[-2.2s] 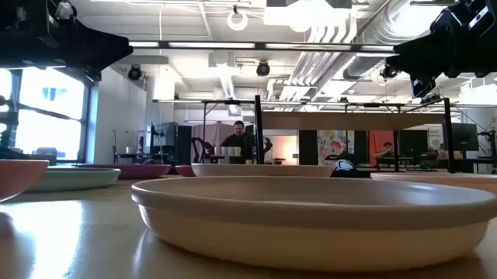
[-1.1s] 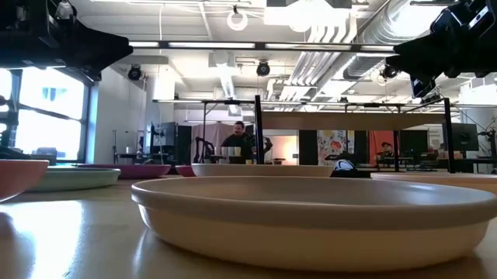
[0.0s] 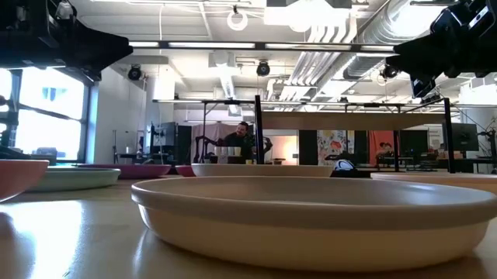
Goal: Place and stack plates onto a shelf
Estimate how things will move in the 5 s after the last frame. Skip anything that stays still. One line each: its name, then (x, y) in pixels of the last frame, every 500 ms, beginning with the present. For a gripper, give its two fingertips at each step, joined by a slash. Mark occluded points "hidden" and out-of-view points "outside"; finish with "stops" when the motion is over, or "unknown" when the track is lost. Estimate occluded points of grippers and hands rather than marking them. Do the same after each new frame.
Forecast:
robot's left gripper: (133, 49)/(130, 43) (133, 49)/(130, 43) (135, 60)/(134, 53) (135, 62)/(134, 56) (135, 66)/(134, 57) (135, 65)/(134, 55) (135, 68)/(134, 61) (135, 65)/(134, 56) (134, 56)/(134, 46) (131, 21)/(131, 11) (137, 44)/(139, 37)
robot's right gripper: (393, 53)/(388, 61) (393, 53)/(388, 61) (393, 52)/(388, 61) (393, 53)/(388, 61) (393, 52)/(388, 61) (393, 52)/(388, 61) (389, 56)/(385, 64) (384, 58)/(381, 64) (396, 3)/(392, 12) (366, 4)/(364, 13) (338, 44)/(340, 54)

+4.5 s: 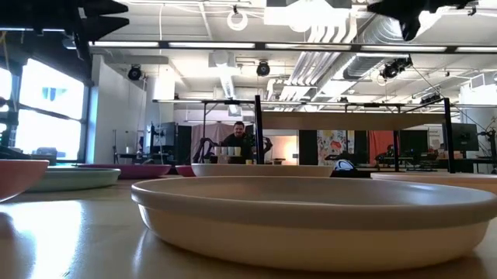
robot's left gripper: (131, 21)/(131, 11) (137, 44)/(139, 37) (136, 52)/(137, 43) (145, 63)/(147, 56) (160, 65)/(162, 58) (162, 71)/(165, 64) stops
robot's right gripper: (366, 4)/(364, 13) (338, 44)/(340, 54) (339, 59)/(342, 69) (376, 74)/(380, 84) (389, 79)/(391, 88) (402, 125)/(404, 128) (413, 168)/(415, 166) (419, 186)/(421, 182) (421, 186)/(421, 185) (428, 186)/(428, 186) (435, 184)/(435, 184)

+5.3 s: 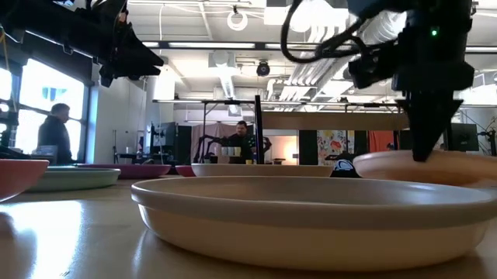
peach plate: (432, 169) (423, 152) (409, 125) (394, 96) (376, 73) (360, 79) (374, 90) (378, 105) (379, 109) stops
robot's right gripper: (419, 159)/(419, 159) (415, 130)/(415, 130) (419, 93)/(419, 93) (406, 46)/(406, 46) (370, 46)/(370, 46) (361, 66)/(361, 66) (370, 82)/(370, 82) (372, 101)/(372, 101) (370, 107)/(370, 107) stops

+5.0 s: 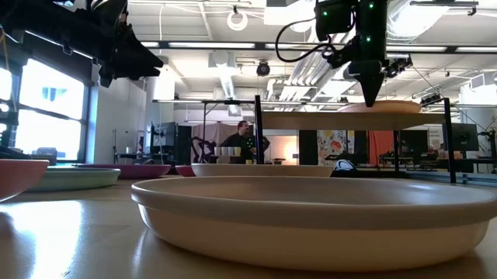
pale green plate: (61, 179) (61, 179) (61, 179) (61, 179) (61, 179) (61, 179) (61, 179) (61, 179) (61, 179) (72, 178) (73, 169)
robot's left gripper: (161, 72)/(164, 66) (161, 72)/(164, 66) (161, 72)/(164, 66) (154, 50)/(157, 42) (148, 67)/(152, 56) (119, 118)/(125, 109) (103, 150)/(110, 146) (93, 172)/(101, 171) (88, 183)/(95, 184) (87, 183)/(87, 183) (73, 178)/(74, 178)
robot's right gripper: (370, 107)/(370, 107) (372, 109)/(372, 108) (366, 105)/(368, 103) (352, 84)/(355, 84) (350, 75)/(353, 76) (352, 64)/(354, 67) (350, 60)/(352, 62) stops

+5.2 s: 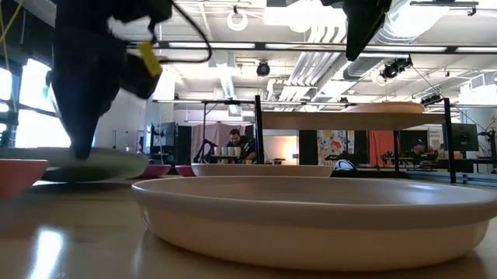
pale green plate: (71, 164) (96, 140) (134, 120) (177, 97) (209, 79) (228, 67) (245, 57) (253, 50) (253, 46) (256, 45) (261, 49)
robot's left gripper: (84, 157)/(84, 157) (102, 120)/(102, 119) (119, 100)/(119, 100) (150, 96)/(150, 96) (173, 85)/(173, 85) (195, 80)/(194, 81) (214, 72)/(213, 73) (223, 66)/(223, 66) (226, 64)/(226, 64) (229, 62)/(228, 64) (230, 60)/(227, 67)
robot's right gripper: (350, 59)/(352, 62) (352, 59)/(353, 61) (333, 52)/(335, 56) (314, 50)/(320, 55) (286, 42)/(294, 50) (273, 31)/(282, 40) (279, 38)/(288, 45) (281, 40)/(288, 45) (284, 43)/(285, 43) (286, 45)/(286, 45) (288, 47)/(288, 47)

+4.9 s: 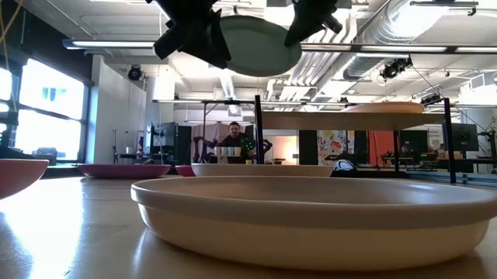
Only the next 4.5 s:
pale green plate: (258, 46) (273, 61) (295, 59) (325, 73) (346, 82) (356, 86) (356, 86) (346, 81) (346, 81) (334, 74)
robot's left gripper: (230, 61)/(227, 67) (229, 54)/(226, 62) (229, 55)/(227, 61) (228, 56)/(227, 62) (228, 56)/(227, 62) (228, 56)/(227, 62) (222, 61)/(221, 67) (222, 61)/(221, 67) (222, 61)/(221, 67) (219, 71)/(219, 77)
robot's right gripper: (287, 46)/(287, 46) (300, 57)/(300, 57) (321, 53)/(321, 53) (348, 64)/(348, 64) (376, 78)/(376, 78) (383, 77)/(383, 77) (384, 78)/(384, 78) (380, 74)/(380, 74) (376, 74)/(376, 74) (360, 69)/(360, 69)

